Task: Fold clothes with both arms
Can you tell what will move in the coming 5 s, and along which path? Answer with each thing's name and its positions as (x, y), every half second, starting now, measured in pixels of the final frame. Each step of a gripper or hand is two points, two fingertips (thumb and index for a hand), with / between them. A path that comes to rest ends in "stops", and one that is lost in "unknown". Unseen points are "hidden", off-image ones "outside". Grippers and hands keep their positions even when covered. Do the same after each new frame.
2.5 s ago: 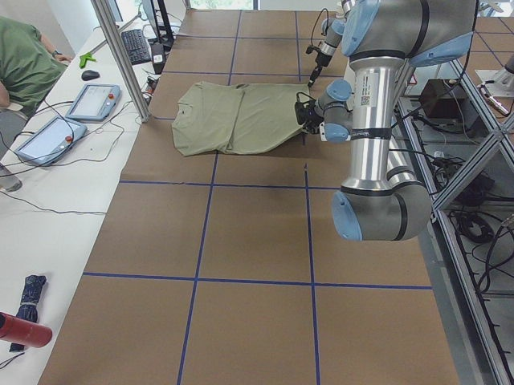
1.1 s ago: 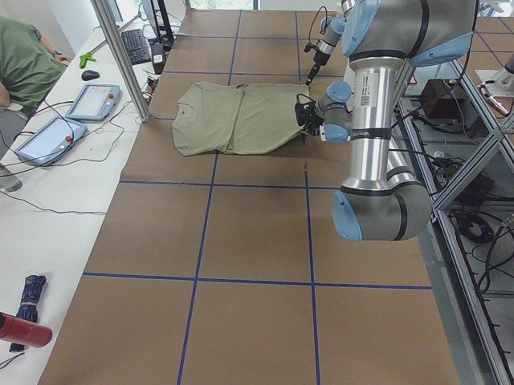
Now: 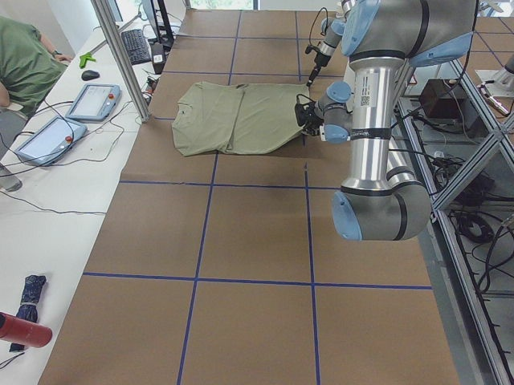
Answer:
olive green shirt: (236, 117) (236, 117) (237, 117) (243, 114) (247, 112) (242, 116) (237, 119) (232, 123) stops
robot's left gripper: (304, 130)/(304, 130) (304, 130)/(304, 130) (304, 130)/(304, 130) (305, 128)/(305, 127) (323, 105)/(323, 105) (295, 100)/(295, 100) (250, 115)/(250, 114) (222, 126)/(222, 126) (206, 141)/(207, 140) (196, 149)/(197, 149) (195, 152)/(195, 151)
robot's right gripper: (308, 87)/(310, 84) (307, 87)/(309, 85) (307, 86)/(308, 86) (306, 81)/(306, 81) (312, 58)/(312, 58) (287, 57)/(287, 57) (247, 61)/(247, 61) (224, 64)/(224, 64) (213, 73)/(213, 73) (210, 76)/(210, 76) (210, 77)/(210, 77)

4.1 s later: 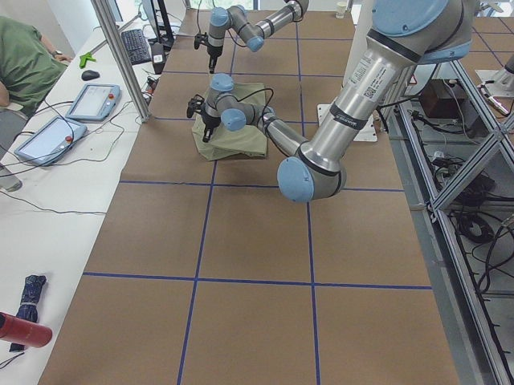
olive green shirt: (230, 122) (230, 122) (229, 122) (229, 122) (229, 122) (229, 122) (229, 122) (229, 122) (227, 125) (222, 134) (216, 143)
robot's left gripper: (204, 143)/(204, 143) (195, 151)/(195, 150) (194, 152)/(196, 149) (201, 151)/(207, 136) (230, 153)/(233, 136) (252, 155)/(252, 142) (255, 156)/(254, 146) (257, 156)/(256, 147) (258, 154)/(258, 153) (230, 171)/(230, 171) (174, 188)/(174, 188)
robot's right gripper: (211, 74)/(211, 74) (210, 77)/(210, 76) (210, 78)/(210, 76) (207, 77)/(208, 68) (206, 73)/(207, 63) stops

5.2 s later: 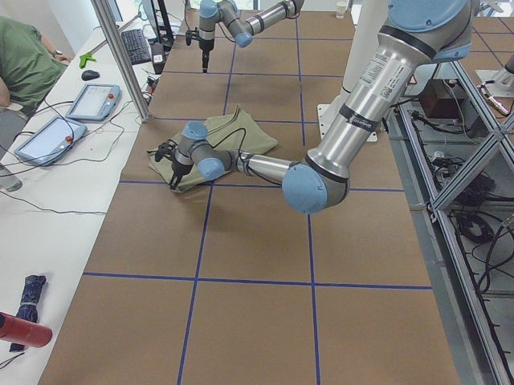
olive green shirt: (214, 148) (210, 150) (205, 153) (202, 156) (202, 156) (202, 156) (202, 156) (202, 156) (202, 156) (202, 156) (208, 151)
robot's left gripper: (157, 187)/(158, 187) (151, 182)/(157, 175) (160, 183)/(171, 167) (162, 186)/(173, 169) stops
robot's right gripper: (205, 73)/(206, 63) (203, 80)/(205, 70) (200, 103)/(205, 95) (208, 120)/(212, 114) (210, 124)/(214, 117) (212, 125)/(215, 119) (213, 126)/(215, 119) stops

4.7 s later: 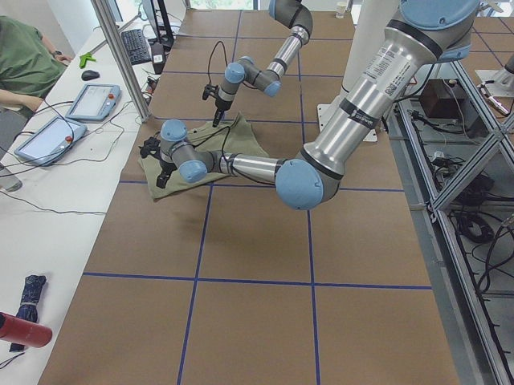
olive green shirt: (202, 156) (211, 149) (219, 142) (227, 134) (236, 125) (243, 120) stops
robot's right gripper: (214, 127)/(217, 121) (215, 124)/(215, 124) (217, 118)/(218, 118) (238, 103)/(238, 103) (263, 92)/(263, 92) (270, 94)/(270, 93) (265, 104)/(264, 95) (272, 107)/(267, 96) (282, 102)/(276, 93) (286, 103)/(282, 97) (285, 102)/(283, 99)

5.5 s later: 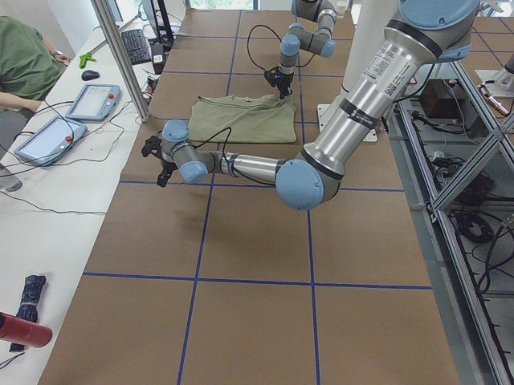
hand on the left: (43, 102)/(40, 108) (43, 101)/(40, 108) (36, 104)/(36, 111) (29, 107)/(30, 115) (20, 111)/(20, 119) (10, 114)/(10, 121) (6, 115)/(7, 122) (10, 116)/(10, 122) (14, 118)/(15, 125) (19, 121)/(19, 128) (22, 123)/(22, 131)
hand on the right: (67, 62)/(72, 59) (66, 62)/(72, 61) (54, 65)/(57, 67) (40, 68)/(42, 74) (44, 67)/(45, 73) (48, 66)/(49, 71) (48, 66)/(48, 71) (48, 66)/(49, 71) (48, 65)/(48, 71) (46, 64)/(47, 70) (41, 51)/(40, 54)
robot's left gripper: (164, 185)/(175, 169) (164, 185)/(175, 169) (165, 184)/(176, 167) (185, 172)/(192, 154) (241, 148)/(241, 129) (284, 141)/(280, 123) (297, 143)/(292, 126) (295, 142)/(291, 126) (295, 142)/(291, 127) (298, 140)/(295, 129) (298, 139)/(296, 129)
robot's right gripper: (282, 97)/(282, 97) (289, 91)/(289, 91) (295, 97)/(295, 93) (275, 91)/(274, 82) (263, 84)/(265, 78) stops

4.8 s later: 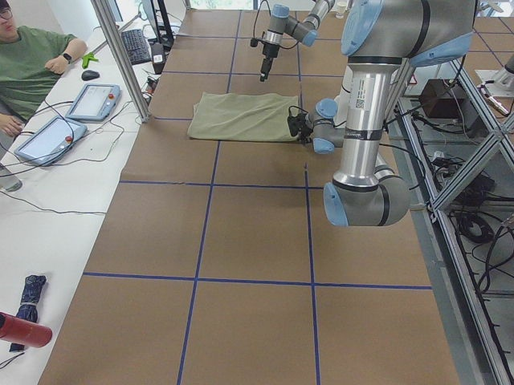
olive green shirt: (244, 117) (244, 117) (244, 117) (244, 117) (244, 117) (244, 117) (244, 117) (243, 116) (243, 115) (249, 116) (257, 118)
hand on the right: (46, 63)/(46, 69) (32, 29)/(29, 28) (27, 14)/(23, 10) (27, 13)/(23, 8) (25, 14)/(20, 8) (23, 13)/(17, 7) (22, 13)/(17, 5) stops
robot's left gripper: (298, 140)/(296, 129) (298, 139)/(295, 130) (297, 141)/(294, 129) (296, 137)/(294, 131) (295, 132)/(295, 132) (295, 131)/(295, 130) (295, 131)/(295, 131) (295, 131)/(295, 130) (296, 127)/(296, 127) (311, 101)/(311, 100) (301, 98)/(301, 98)
robot's right gripper: (262, 82)/(265, 80) (262, 82)/(265, 80) (262, 82)/(265, 80) (261, 83)/(266, 81) (276, 91)/(284, 87) (287, 106)/(297, 101) (288, 108)/(297, 103) (289, 107)/(292, 105) (288, 103)/(289, 103) (294, 81)/(295, 80) (288, 77)/(288, 77)

